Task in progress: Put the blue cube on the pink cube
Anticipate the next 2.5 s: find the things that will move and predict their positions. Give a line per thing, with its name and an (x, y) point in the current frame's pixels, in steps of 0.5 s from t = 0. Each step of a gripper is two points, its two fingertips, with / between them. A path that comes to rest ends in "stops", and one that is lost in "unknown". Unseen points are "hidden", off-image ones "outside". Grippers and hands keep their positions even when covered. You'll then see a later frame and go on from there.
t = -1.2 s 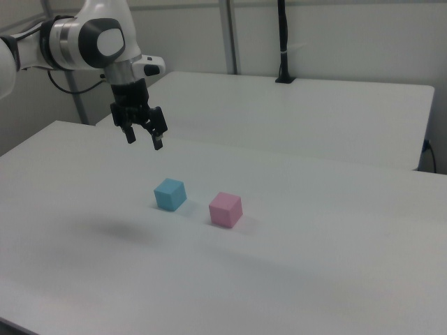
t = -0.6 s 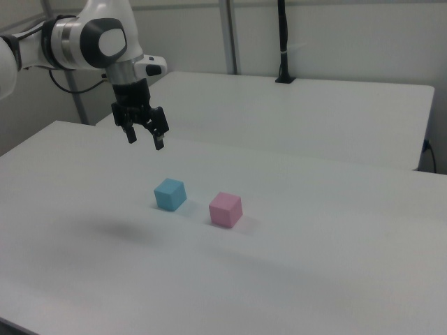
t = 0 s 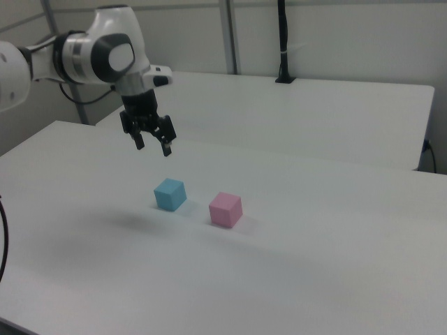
blue cube: (170, 195) (170, 195) (177, 194) (195, 193) (214, 192) (227, 191)
gripper: (168, 155)/(144, 149) (176, 182)/(153, 177) (181, 197)/(160, 194) (191, 188)/(175, 187) (226, 190)/(209, 189) (240, 190)/(213, 187)

